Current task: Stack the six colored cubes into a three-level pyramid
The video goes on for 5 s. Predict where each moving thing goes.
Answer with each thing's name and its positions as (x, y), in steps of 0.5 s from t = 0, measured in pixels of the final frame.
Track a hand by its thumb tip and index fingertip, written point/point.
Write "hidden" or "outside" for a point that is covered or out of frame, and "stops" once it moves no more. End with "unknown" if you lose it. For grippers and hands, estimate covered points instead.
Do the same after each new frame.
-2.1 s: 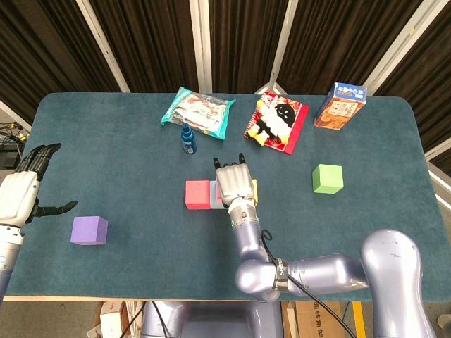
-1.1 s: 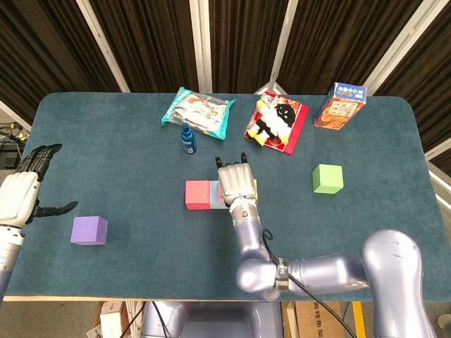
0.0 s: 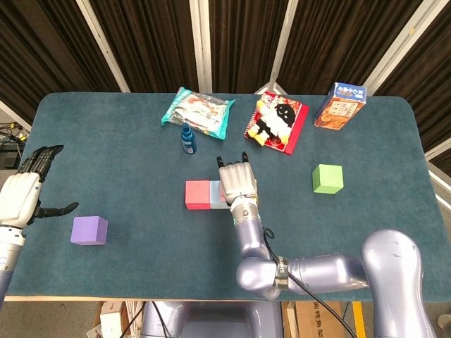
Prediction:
left robot hand: (78, 204)/(63, 146) (78, 204)/(63, 146) (78, 204)/(63, 146) (78, 204)/(64, 146) (78, 204)/(64, 146) (78, 204)/(63, 146) (78, 204)/(62, 146) (76, 204)/(61, 146) (80, 206)/(67, 150) (89, 220)/(81, 166) (84, 240)/(88, 189)
right robot hand: (228, 201)/(218, 157) (229, 200)/(220, 156) (230, 201)/(220, 159) (232, 201)/(222, 159) (231, 202)/(221, 160) (231, 203)/(221, 161) (234, 205)/(222, 164) (238, 206)/(225, 167) (293, 208)/(291, 164) (334, 210)/(342, 166) (332, 208)/(342, 164)

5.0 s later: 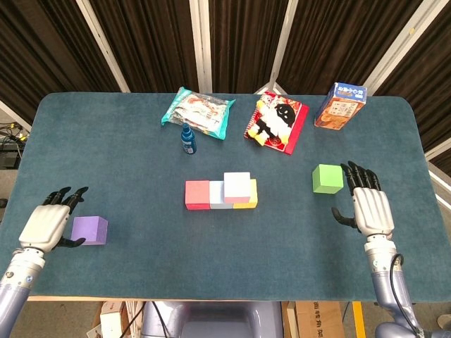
purple cube: (89, 230) (89, 230) (89, 230) (90, 230) (93, 223) (109, 205) (142, 187) (173, 182) (184, 186) (193, 185) (200, 187)
left robot hand: (85, 239)/(87, 188) (80, 246)/(89, 199) (81, 245)/(92, 198) (82, 244)/(93, 199) (87, 236)/(98, 192) (102, 218)/(113, 172) (134, 199)/(148, 154) (165, 194)/(181, 150) (178, 197)/(192, 152) (189, 197)/(203, 152) (196, 197)/(210, 153)
right robot hand: (333, 208)/(342, 164) (331, 208)/(339, 165) (329, 209)/(338, 165) (328, 210)/(336, 166) (326, 210)/(335, 166) (326, 210)/(335, 165) (326, 210)/(335, 165) stops

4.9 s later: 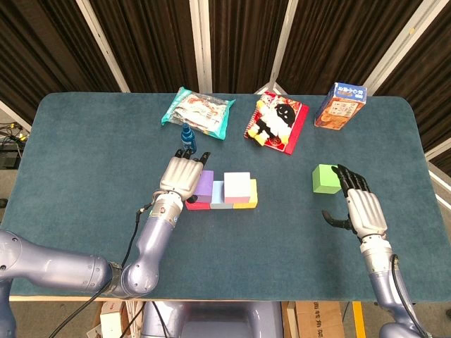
purple cube: (199, 187) (202, 187) (206, 188) (208, 187) (209, 187) stops
left robot hand: (196, 197)/(209, 153) (199, 197)/(211, 154) (203, 199)/(215, 155) (205, 198)/(216, 154) (206, 198)/(217, 154) (208, 200)/(219, 155) stops

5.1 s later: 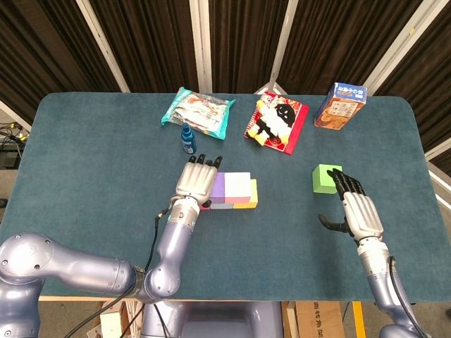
green cube: (328, 179) (328, 179) (328, 179) (328, 179) (328, 179) (328, 179) (328, 179) (327, 179) (327, 174) (326, 165) (308, 165)
left robot hand: (210, 201)/(221, 156) (209, 202)/(220, 154) (171, 194)/(175, 142) (100, 215)/(90, 161) (78, 213)/(63, 158) (76, 211)/(58, 156) (78, 212)/(62, 157) (80, 213)/(65, 158) (82, 214)/(67, 159) (85, 218)/(73, 163) (89, 220)/(78, 165)
right robot hand: (319, 215)/(328, 171) (321, 215)/(329, 171) (321, 216)/(328, 173) (319, 217)/(325, 174) (302, 209)/(302, 167) (310, 198)/(308, 160) (321, 197)/(321, 160) (322, 190)/(321, 156) (322, 183)/(321, 149) (323, 176)/(319, 137) (306, 179)/(299, 135)

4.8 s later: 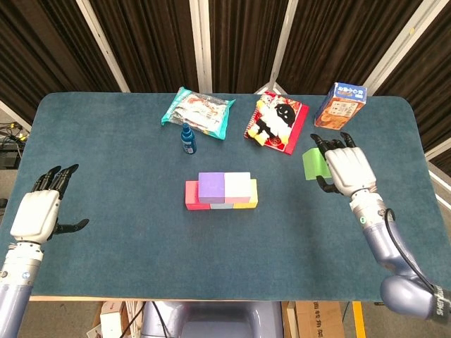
green cube: (320, 163) (289, 168) (246, 177) (237, 176) (234, 179) (228, 181) stops
left robot hand: (88, 220)/(78, 165) (89, 220)/(79, 165) (86, 218)/(75, 163) (84, 216)/(71, 160) (81, 212)/(67, 156) stops
right robot hand: (318, 177)/(311, 134) (288, 182)/(280, 137) (241, 191)/(235, 146) (226, 189)/(224, 144) (222, 191)/(223, 147) (218, 193)/(218, 150) stops

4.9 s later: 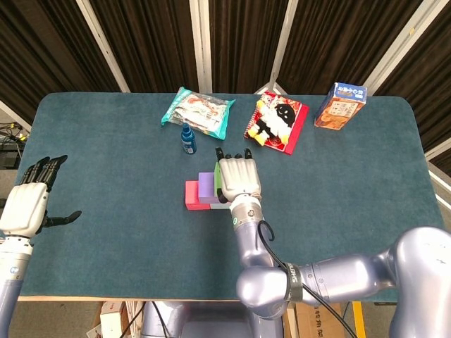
right robot hand: (219, 189)/(218, 148) (217, 190)/(216, 148) (216, 190)/(215, 148) (215, 190)/(213, 149) (214, 190)/(212, 149) (212, 191)/(210, 149) (210, 191)/(208, 149) (210, 190)/(208, 149) (210, 189)/(208, 148) (210, 188)/(208, 146) (215, 188)/(214, 146)

